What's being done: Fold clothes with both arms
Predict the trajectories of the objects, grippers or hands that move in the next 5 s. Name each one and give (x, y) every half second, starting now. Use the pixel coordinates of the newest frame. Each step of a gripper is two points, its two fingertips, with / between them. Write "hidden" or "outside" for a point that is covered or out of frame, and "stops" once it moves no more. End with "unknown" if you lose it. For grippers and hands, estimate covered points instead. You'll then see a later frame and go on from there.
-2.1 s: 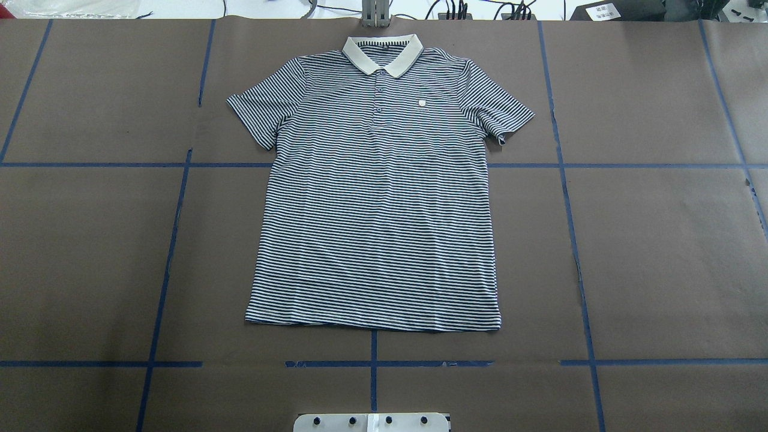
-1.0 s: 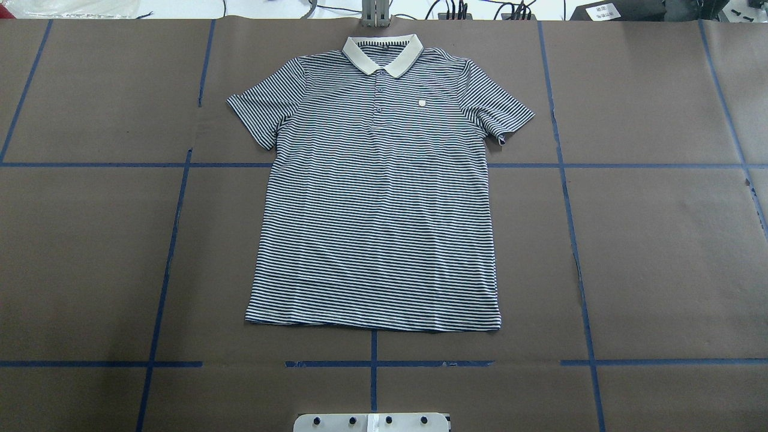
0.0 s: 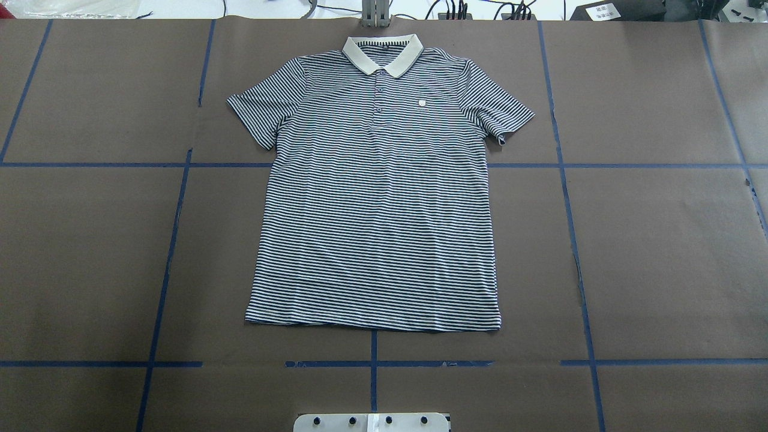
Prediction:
robot's right gripper: outside outside (735, 187)/outside (609, 142)/(648, 146) (529, 111)/(565, 118) (509, 107)/(543, 116) (515, 111)/(537, 117) (524, 114)/(526, 115) (495, 95)/(495, 95) (447, 84)/(447, 85) (436, 80)/(437, 80)

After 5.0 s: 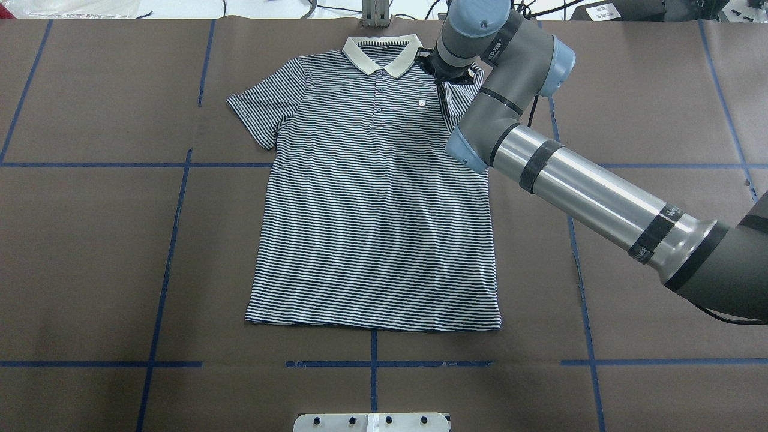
robot's left gripper: outside outside (31, 113)/(72, 108) (154, 102)/(190, 93) (211, 94)/(241, 87) (223, 97)/(248, 92) (223, 101)/(245, 97) (227, 106)/(245, 103) (238, 101)/(238, 101) (256, 84)/(256, 84) (294, 83)/(294, 83)
robot's right gripper: (436, 80)/(436, 80) (417, 76)/(439, 84) (440, 71)/(478, 88) (510, 95)/(548, 112) (540, 113)/(578, 127) stops

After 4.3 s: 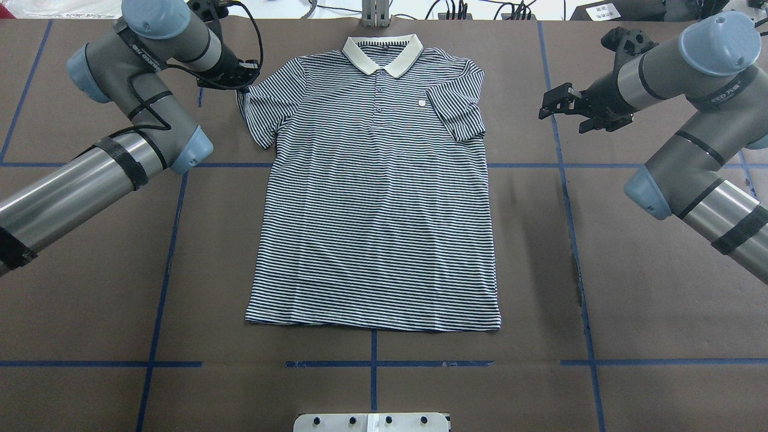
robot's left gripper: (248, 90)/(248, 90) (278, 80)/(278, 80) (309, 85)/(309, 85) (320, 81)/(320, 81) (323, 85)/(324, 84) (324, 99)/(342, 94) (303, 157)/(327, 151) (270, 189)/(297, 182) (268, 197)/(297, 189) stops
robot's right gripper: (540, 115)/(577, 128) (541, 115)/(577, 128) (547, 119)/(584, 133) (549, 121)/(586, 135) (550, 123)/(586, 136) (523, 138)/(559, 155) (499, 230)/(535, 250) (485, 291)/(519, 311) (475, 307)/(506, 325) (478, 310)/(506, 327) (486, 315)/(501, 324)

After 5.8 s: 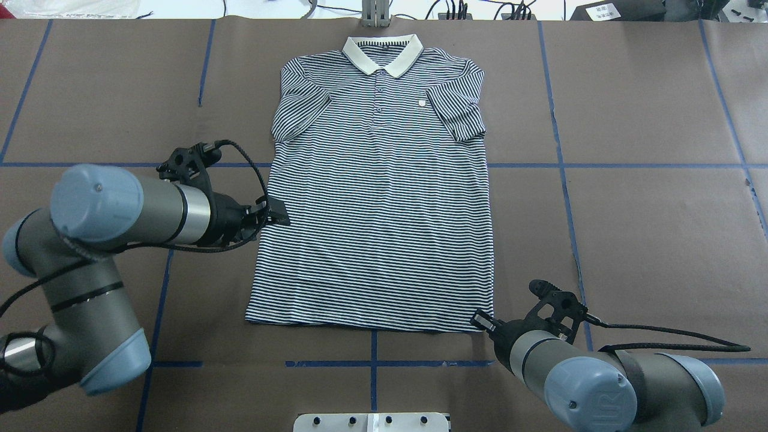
striped polo shirt: (378, 193) (378, 193) (378, 193) (378, 193) (378, 193) (378, 193) (378, 194) (378, 211) (378, 239) (378, 217) (378, 196)
robot's left gripper: (258, 234)/(289, 220) (248, 304)/(279, 290) (239, 313)/(268, 301) (239, 313)/(265, 303) (242, 312)/(262, 304) (247, 319)/(258, 315) (257, 319)/(257, 319) (255, 333)/(256, 333) (245, 383)/(246, 382) (244, 361)/(244, 361) (267, 250)/(267, 250)
robot's right gripper: (486, 321)/(487, 322) (486, 321)/(487, 322) (486, 321)/(487, 322) (486, 321)/(487, 322) (486, 321)/(487, 322) (486, 322)/(487, 322) (485, 322)/(486, 322) (495, 336)/(496, 337) (514, 366)/(515, 367) (513, 329)/(514, 330) (511, 241)/(512, 241)

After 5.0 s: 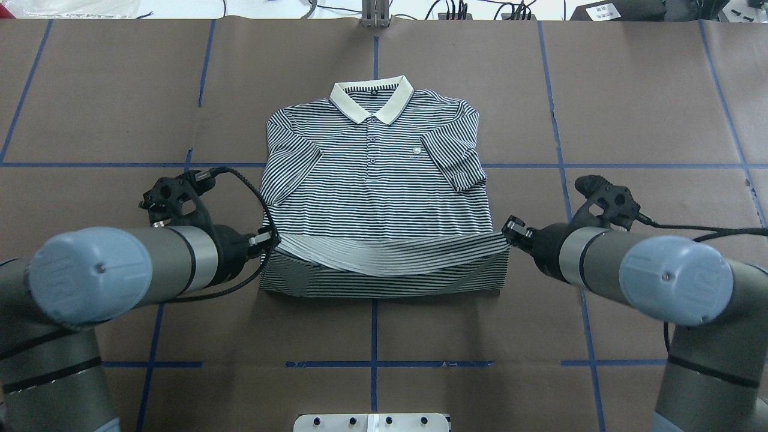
striped polo shirt: (378, 196) (375, 179) (373, 168) stops
robot's left gripper: (267, 249)/(268, 249) (248, 168)/(248, 167) (248, 130)/(248, 130) (258, 126)/(258, 126) (256, 127)/(256, 127) (255, 126)/(255, 126) (256, 125)/(262, 122) (259, 118)/(269, 114) stops
robot's right gripper: (511, 240)/(512, 241) (498, 152)/(499, 153) (478, 115)/(479, 116) (477, 100)/(478, 101) (474, 97)/(475, 97) (474, 99)/(478, 101) (462, 97)/(482, 107) (471, 142)/(494, 155) (470, 180)/(496, 198) (473, 201)/(498, 218) (473, 207)/(496, 223)

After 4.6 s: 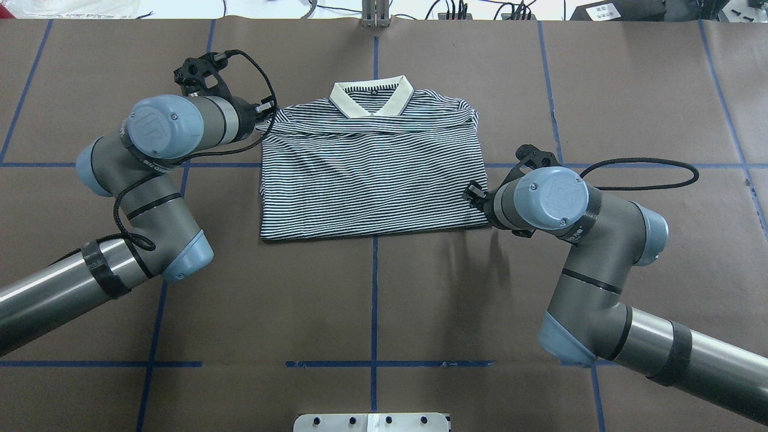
striped polo shirt: (374, 164) (374, 164) (374, 164) (377, 168) (409, 219) (435, 270) (444, 296) stops
robot's left gripper: (262, 118)/(272, 113) (262, 118)/(271, 113) (261, 118)/(271, 113) (262, 118)/(272, 114) (278, 116)/(287, 111) (302, 134)/(326, 119) (301, 196)/(334, 174) (298, 268)/(330, 247) (283, 298)/(315, 281) (286, 314)/(317, 299) (289, 305)/(316, 292)
robot's right gripper: (473, 203)/(498, 220) (474, 208)/(495, 222) (480, 211)/(488, 216) (487, 215)/(487, 216) (508, 309)/(508, 310) (541, 411)/(543, 412) (525, 413)/outside (512, 291)/(553, 326) (504, 253)/(544, 287) stops

